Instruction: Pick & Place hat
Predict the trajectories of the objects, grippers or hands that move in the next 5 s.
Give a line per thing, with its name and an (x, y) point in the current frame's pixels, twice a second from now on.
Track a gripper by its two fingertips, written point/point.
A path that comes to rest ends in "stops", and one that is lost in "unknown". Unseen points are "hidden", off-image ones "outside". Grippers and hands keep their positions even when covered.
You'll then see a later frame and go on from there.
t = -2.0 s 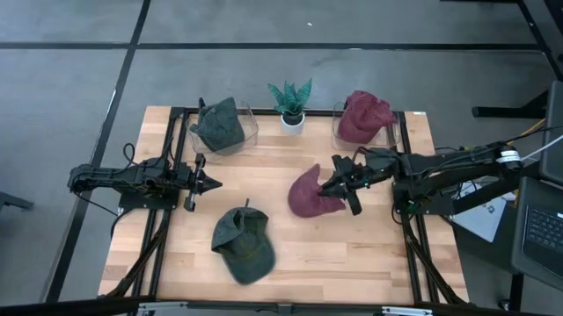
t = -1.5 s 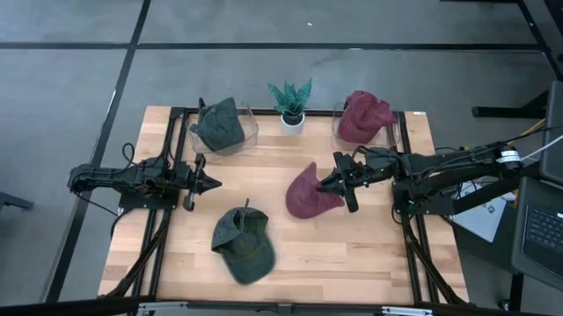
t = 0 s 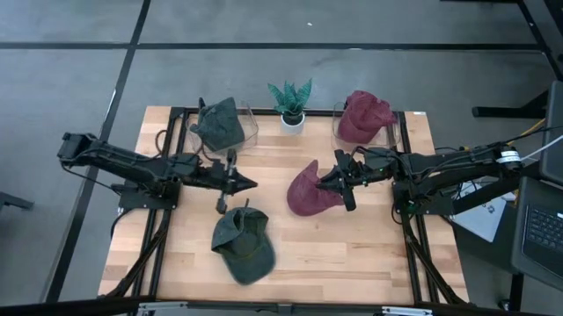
maroon baseball cap: (312, 191) (312, 193) (311, 197) (312, 193) (305, 188) (298, 182) (294, 177) (295, 175) (295, 177) (297, 177) (312, 166)
robot's left gripper: (257, 184)/(256, 185) (286, 176)/(286, 184) (308, 175)/(307, 191) (313, 175)/(312, 191) (309, 189)/(309, 190) (292, 166)/(292, 166) (291, 165)/(291, 165) (292, 164)/(292, 164) (291, 164)/(291, 165) (290, 162)/(291, 168) (285, 168)/(286, 179)
robot's right gripper: (316, 185)/(316, 183) (316, 185)/(316, 183) (316, 191)/(316, 188) (316, 190)/(315, 187) (316, 191)/(315, 187) (315, 181)/(315, 170) (312, 174)/(312, 157) (296, 175)/(298, 156) (298, 168)/(299, 167) (301, 170)/(301, 169) (310, 171)/(310, 171)

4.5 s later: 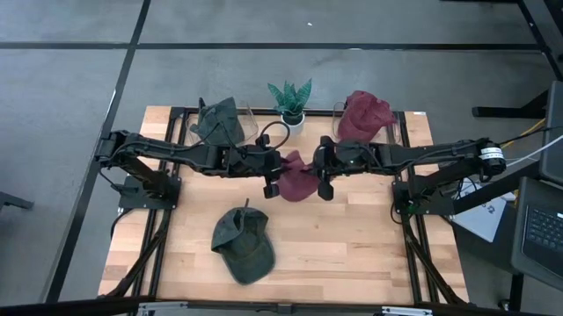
maroon baseball cap: (297, 177) (312, 166) (327, 154) (341, 143) (355, 131) (360, 128) (364, 116) stops
robot's left gripper: (290, 162)/(291, 168) (285, 168)/(286, 179) (279, 185)/(279, 196) (278, 188)/(279, 198) (278, 187)/(279, 198) (279, 187)/(280, 198) (279, 187)/(280, 198) (275, 188)/(276, 199) stops
robot's right gripper: (301, 170)/(301, 169) (310, 171)/(310, 171) (331, 156)/(331, 156) (345, 138)/(345, 137) (356, 123)/(356, 122) (370, 117)/(370, 117) (383, 105)/(383, 105) (387, 101)/(387, 100) (369, 103)/(369, 102) (368, 97)/(368, 96) (362, 100)/(362, 99)

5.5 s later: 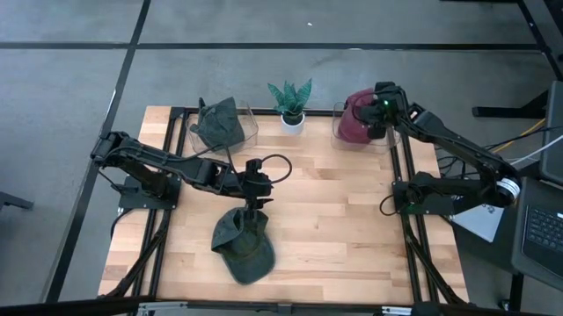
robot's right gripper: (368, 104)/(368, 104) (377, 108)/(377, 108) (366, 119)/(366, 119) (371, 108)/(372, 107) (371, 109)/(374, 106) (369, 94)/(380, 87) (367, 95)/(368, 95) (373, 107)/(373, 107) (373, 111)/(373, 111) (371, 106)/(371, 105) (354, 109)/(355, 108)

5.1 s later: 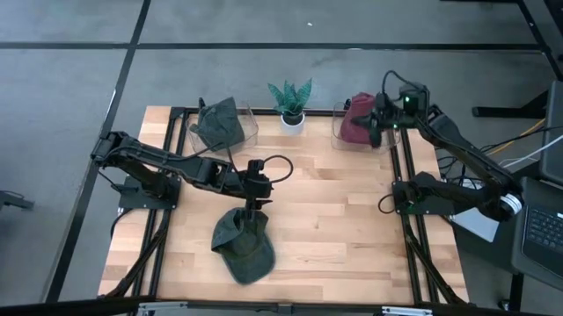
robot's left gripper: (273, 189)/(272, 200) (273, 189)/(272, 200) (277, 187)/(276, 198) (277, 188)/(276, 199) (279, 188)/(278, 199) (279, 188)/(278, 199) (278, 188)/(278, 199) (264, 213)/(263, 223) (249, 227)/(248, 237) (246, 224)/(245, 234) (229, 218)/(231, 232)
robot's right gripper: (350, 119)/(351, 118) (347, 158)/(347, 157) (345, 172)/(345, 171) (344, 182)/(344, 181) (347, 182)/(347, 181) (354, 188)/(353, 187) stops

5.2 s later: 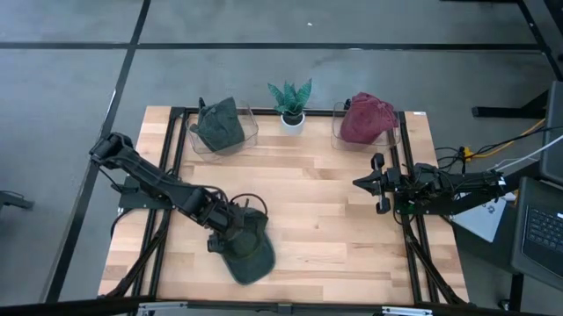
dark green baseball cap: (244, 244) (245, 245) (252, 243) (262, 240) (277, 222) (280, 199) (271, 179) (280, 195) (285, 196) stops
robot's left gripper: (225, 220)/(226, 236) (234, 219)/(233, 235) (247, 222)/(247, 236) (252, 224)/(251, 226) (268, 207)/(268, 208) (275, 174)/(275, 175) (265, 174)/(265, 175) (274, 192)/(273, 193) (276, 200)/(276, 204) (280, 213)/(281, 225) (265, 232)/(263, 244)

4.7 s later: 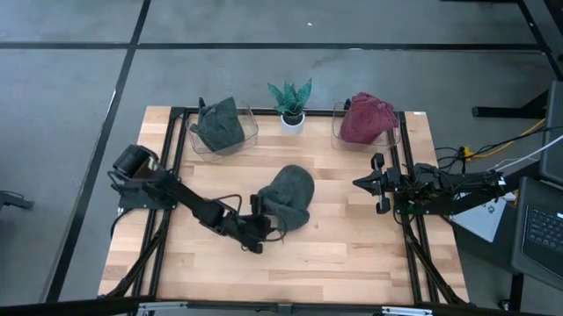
dark green baseball cap: (288, 197) (288, 198) (288, 199) (289, 200) (291, 200) (292, 200) (292, 199) (289, 195) (286, 191) (283, 203) (286, 210)
robot's left gripper: (277, 216)/(277, 228) (264, 228)/(263, 239) (273, 201)/(273, 211) (274, 212)/(273, 221) (284, 203)/(284, 212) (281, 208)/(280, 216) (285, 211)/(284, 219) (284, 211)/(283, 212) (280, 183)/(280, 185) (280, 196)/(280, 197) (279, 195)/(279, 196)

